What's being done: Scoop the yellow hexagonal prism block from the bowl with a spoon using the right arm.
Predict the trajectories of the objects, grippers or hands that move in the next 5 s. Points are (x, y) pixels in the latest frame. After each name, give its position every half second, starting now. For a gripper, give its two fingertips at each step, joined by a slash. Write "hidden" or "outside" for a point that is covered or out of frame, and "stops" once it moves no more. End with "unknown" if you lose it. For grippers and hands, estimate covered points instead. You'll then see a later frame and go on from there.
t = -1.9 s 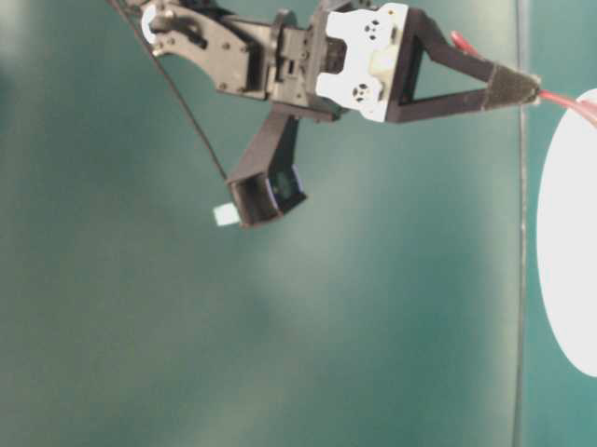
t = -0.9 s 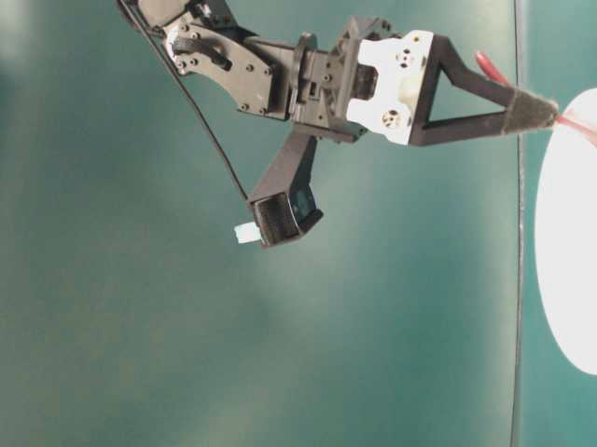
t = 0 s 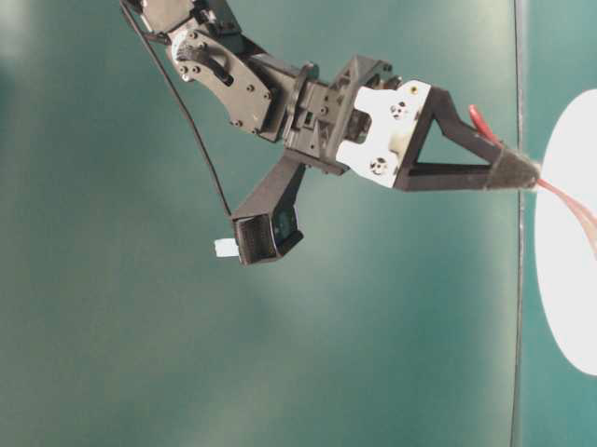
red plastic spoon: (562, 196) (514, 173) (466, 151) (462, 109) (520, 82) (551, 71) (561, 86) (572, 103) (579, 131) (579, 168) (569, 216)
robot's right gripper: (524, 197)/(518, 185) (419, 198)/(423, 188) (402, 148)/(408, 143) (397, 68)/(405, 70) (461, 55)/(465, 58) (500, 59)/(500, 58) (513, 89)/(511, 84) (545, 117)/(539, 108) (564, 148)/(555, 137) (561, 185)/(551, 171) (534, 237)/(527, 218)

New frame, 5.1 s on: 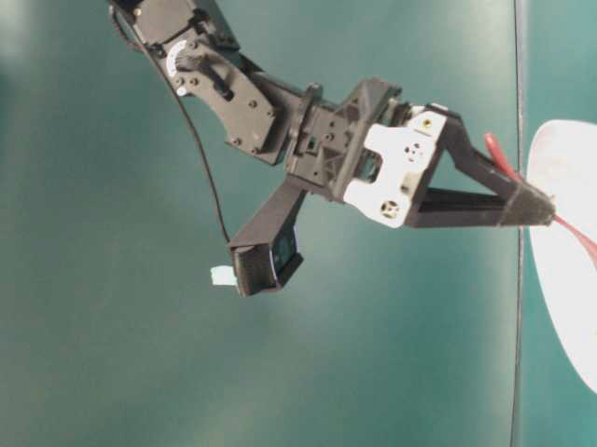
red plastic spoon: (567, 225) (579, 227) (581, 241) (566, 254) (517, 244) (479, 172) (488, 87) (553, 36) hidden hidden hidden
white bowl: (571, 242) (572, 250) (575, 255) (576, 260) stops
robot's right gripper: (537, 238)/(529, 219) (563, 239)/(552, 219) (576, 241)/(563, 222) (574, 235)/(565, 221) (515, 221)/(509, 209) (467, 136)/(465, 132) outside/(430, 2) outside outside outside outside

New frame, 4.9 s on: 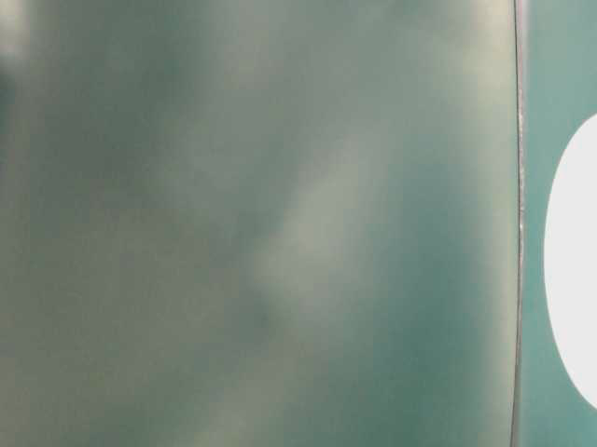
red plastic spoon: hidden hidden hidden hidden hidden hidden hidden hidden (581, 47) (517, 67) (521, 79)
robot's right gripper: outside outside outside outside outside outside outside outside outside (445, 5)/(445, 22) (452, 32)/(451, 44)

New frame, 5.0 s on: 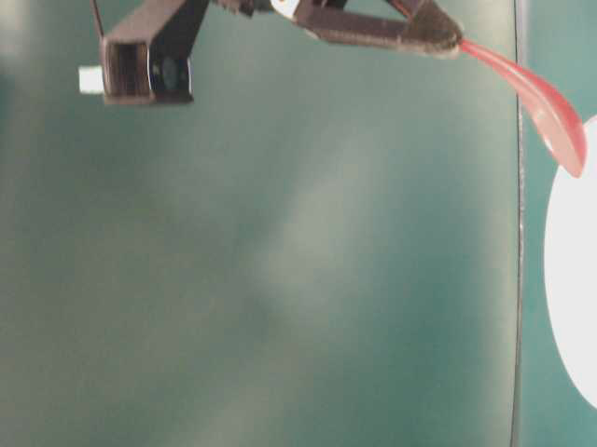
red plastic spoon: (521, 79) (534, 96) (538, 123) (552, 125) (562, 133) (571, 149) (575, 170) (575, 192) (576, 214) (573, 241) (570, 262)
white bowl: (576, 260) (576, 260) (576, 260) (576, 260) (576, 260) (576, 260) (576, 260) (576, 260) (576, 260) (574, 266) (572, 272)
robot's right gripper: (452, 32)/(451, 43) (473, 64)/(470, 70) (474, 102)/(473, 102) (503, 111)/(500, 109) (525, 125)/(519, 121) (546, 147)/(538, 143) (549, 178)/(540, 171) (549, 207)/(540, 197) (553, 230)/(543, 218) (552, 257)/(542, 240) (544, 281)/(535, 261)

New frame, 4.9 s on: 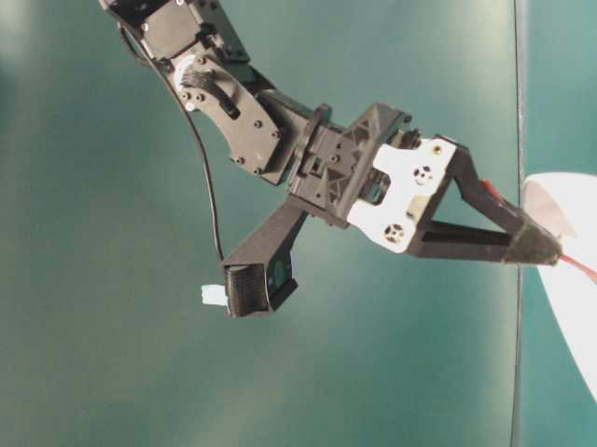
red plastic spoon: (572, 262) (562, 262) (561, 261) (562, 261) (563, 260) (567, 238) (574, 221) (544, 215) (489, 211) (434, 207) (388, 193)
white bowl: (573, 270) (571, 282) (574, 286) (577, 288) (580, 290) (581, 295) stops
yellow hexagonal block: hidden hidden hidden hidden (582, 351) hidden hidden hidden hidden (424, 283) (384, 267)
robot's right gripper: (545, 277)/(536, 258) (560, 282)/(548, 261) (567, 285)/(554, 263) (559, 281)/(546, 261) (533, 269)/(522, 251) (541, 234)/(530, 220) (548, 225)/(536, 212) (525, 205)/(516, 195) (468, 176)/(469, 171) (388, 158)/(401, 157) (332, 132)/(349, 134)

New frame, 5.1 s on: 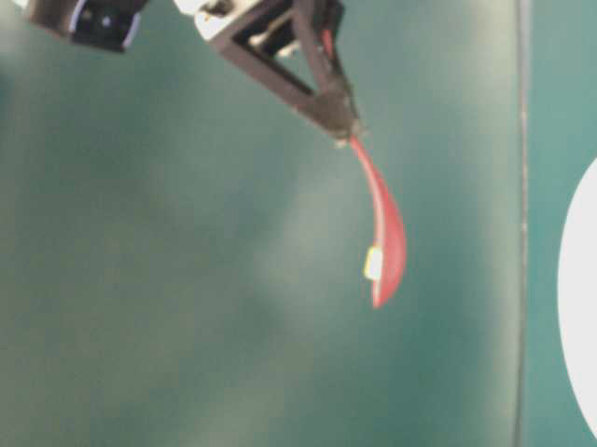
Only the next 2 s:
red plastic spoon: (379, 190) (376, 191) (364, 191) (359, 187) (354, 183)
yellow hexagonal block: (375, 264) (373, 262) (360, 263) (356, 259) (351, 255)
robot's right gripper: (325, 138)/(342, 138) (324, 141)/(339, 140) (313, 140)/(328, 140) (299, 131)/(315, 133) (301, 130)/(317, 132)

